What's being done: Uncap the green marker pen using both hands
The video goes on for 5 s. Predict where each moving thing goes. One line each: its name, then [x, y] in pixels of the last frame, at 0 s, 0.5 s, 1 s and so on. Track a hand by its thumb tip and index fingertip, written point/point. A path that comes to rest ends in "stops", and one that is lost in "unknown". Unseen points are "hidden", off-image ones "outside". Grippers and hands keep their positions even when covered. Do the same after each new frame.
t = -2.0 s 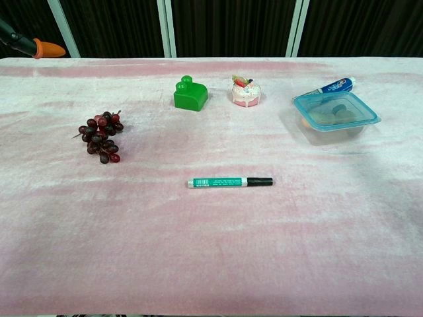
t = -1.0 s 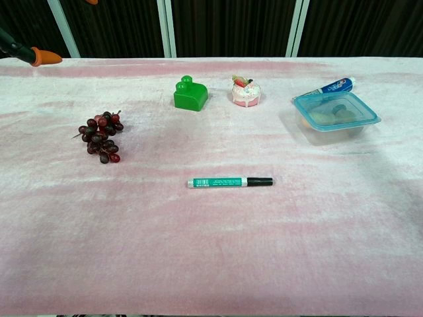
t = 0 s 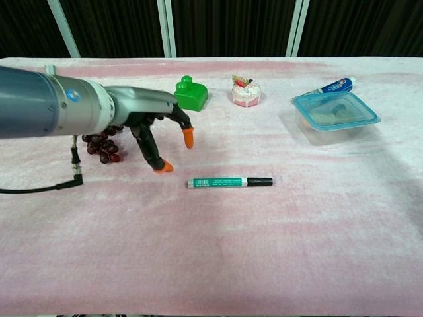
green marker pen: [221, 182] [221, 182] [221, 182] [221, 182] [221, 182] [222, 182] [222, 182] [222, 155] [221, 85] [223, 75] [227, 81]
black marker cap: [260, 182] [260, 182] [260, 182] [260, 182] [260, 182] [261, 184] [260, 188] [260, 155] [259, 80] [264, 70] [267, 77]
left robot hand: [173, 170]/[190, 148] [193, 182]/[205, 165] [206, 186]/[214, 172] [210, 188]/[215, 175] [211, 188]/[215, 176] [212, 188]/[217, 177] [212, 186]/[217, 176] [213, 161]/[215, 149] [210, 94]/[211, 82] [214, 83]/[215, 71] [217, 89]/[218, 77]
right robot hand: outside outside outside outside outside outside outside outside [388, 49]/[366, 4] [301, 75]/[288, 43] [289, 71]/[282, 49]

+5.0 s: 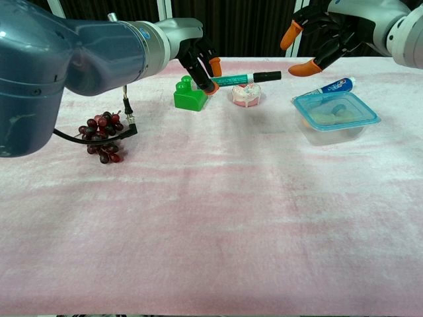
green marker pen: [227, 81] [231, 83] [232, 83] [233, 84] [235, 85] [236, 85] [235, 86] [231, 86] [217, 92] [217, 120] [213, 145]
black marker cap: [267, 77] [272, 79] [272, 80] [273, 81] [275, 83] [276, 84] [275, 85] [283, 84] [312, 90] [309, 124] [296, 144]
left robot hand: [217, 89]/[218, 77] [221, 90]/[222, 79] [222, 90]/[223, 79] [223, 91]/[224, 79] [225, 91]/[226, 80] [226, 92]/[226, 80] [225, 92]/[225, 81] [220, 93]/[221, 81] [206, 99]/[208, 88] [202, 126]/[204, 115] [200, 148]/[205, 131]
right robot hand: [289, 71]/[282, 49] [284, 82]/[279, 61] [279, 82]/[276, 69] [276, 84]/[274, 74] [277, 86]/[276, 76] [277, 88]/[278, 80] [276, 89]/[278, 81] [284, 88]/[286, 80] [313, 94]/[315, 87] [312, 128]/[312, 120] [301, 147]/[300, 129]

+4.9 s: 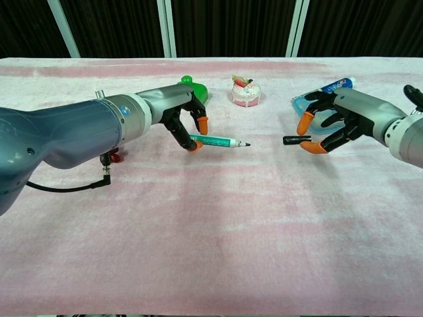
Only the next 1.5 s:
green marker pen: [215, 141] [204, 160] stops
black marker cap: [297, 140] [293, 159] stops
left robot hand: [201, 145]/[204, 135] [196, 161]/[207, 118] [180, 114]/[193, 65] [123, 75]/[147, 17]
right robot hand: [300, 144]/[299, 135] [305, 157]/[302, 106] [349, 117]/[346, 60] outside

